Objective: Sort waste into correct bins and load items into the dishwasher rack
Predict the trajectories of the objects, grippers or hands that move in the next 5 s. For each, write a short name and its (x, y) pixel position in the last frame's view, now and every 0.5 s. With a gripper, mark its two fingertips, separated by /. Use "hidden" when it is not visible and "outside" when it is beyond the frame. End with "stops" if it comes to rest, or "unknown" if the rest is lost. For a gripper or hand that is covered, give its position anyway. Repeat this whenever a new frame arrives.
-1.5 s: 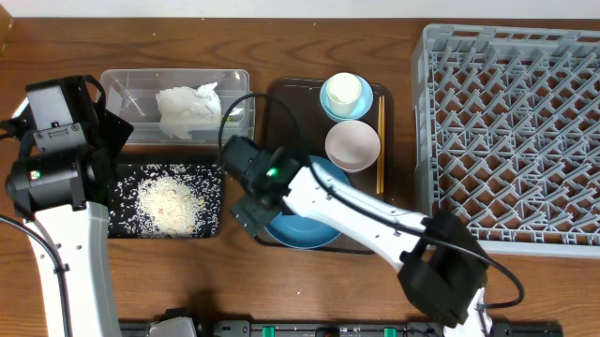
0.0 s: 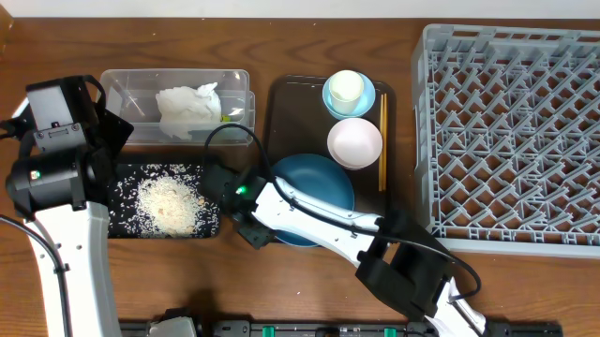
large dark blue bowl: (308, 199) (301, 193) (293, 186) (357, 129) (420, 72) (455, 42) (457, 52) (470, 73) (477, 95) stops
robot's right gripper: (266, 231)/(272, 226) (269, 232)/(272, 229) (252, 216)/(252, 216) (316, 91)/(316, 91) (468, 23)/(468, 23) (461, 40)/(461, 40) (459, 52)/(459, 52) (490, 59)/(505, 69) (524, 49)/(549, 61) (436, 78)/(460, 83) (328, 134)/(355, 124)

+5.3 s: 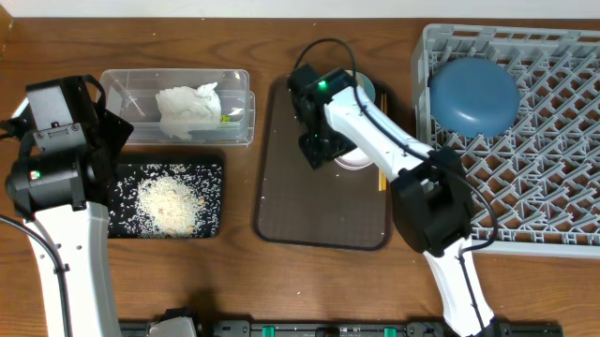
small pink bowl: (354, 143) (352, 148) (472, 91) (531, 59) (568, 37) (570, 56) (569, 76) (562, 97) (561, 104) stops
robot's right gripper: (317, 166)/(339, 155) (331, 162)/(331, 162) (427, 74)/(427, 74) (559, 42)/(559, 42) (571, 41)/(571, 41) (583, 65)/(583, 65) (583, 73)/(581, 76) outside (592, 54)/outside (581, 92)/(592, 99) outside

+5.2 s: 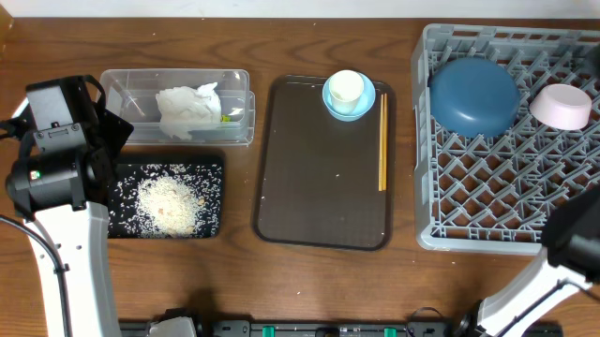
white cup: (346, 90) (346, 90) (346, 90) (346, 90) hidden hidden hidden hidden hidden hidden (598, 115)
robot's right gripper: outside (571, 114)/(571, 114) (546, 20)/(562, 32) (359, 71)/(383, 67) (308, 89)/(330, 79) (326, 99)/(334, 96) (336, 83)/(336, 83) (545, 46)/(545, 46) outside outside outside

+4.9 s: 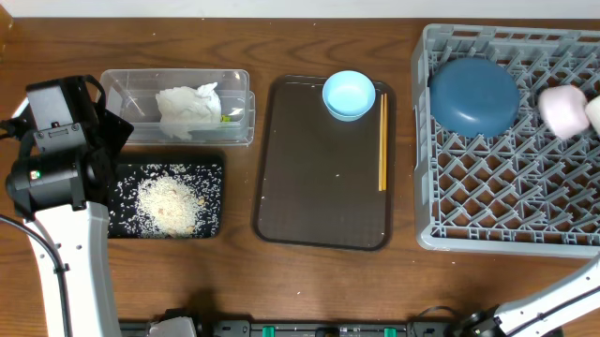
robot's right gripper: outside outside outside outside outside outside (590, 115)/(590, 115) (571, 100)/(571, 100) (550, 83)/(550, 83) (574, 83)/(574, 83) (582, 102)/(582, 102)

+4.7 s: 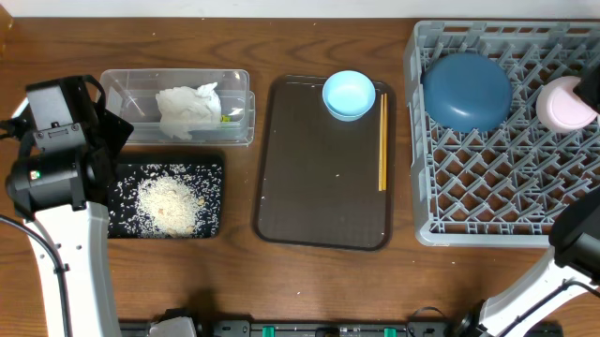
small pink bowl: (566, 105) (566, 105) (566, 105) (566, 105) (566, 105) (562, 103) (558, 103) (555, 103) stops
robot's right gripper: (590, 96)/(590, 96) (563, 90)/(563, 90) (560, 81)/(565, 85) (597, 103)/(597, 103) outside (576, 86)/(576, 86) (549, 74)/(549, 74) (575, 83)/(575, 83) (554, 102)/(554, 102) (598, 55)/outside outside

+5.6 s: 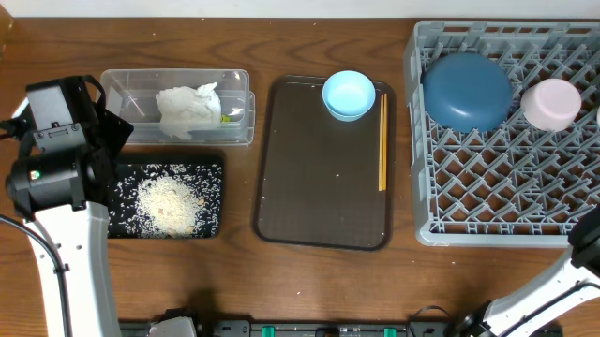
white cup: hidden hidden (598, 39) (587, 38) (581, 44) (582, 57) (582, 68) stops
robot's right gripper: outside outside outside (583, 26)/(583, 26) (575, 45)/(576, 47) (580, 71)/(581, 77) outside outside outside outside outside

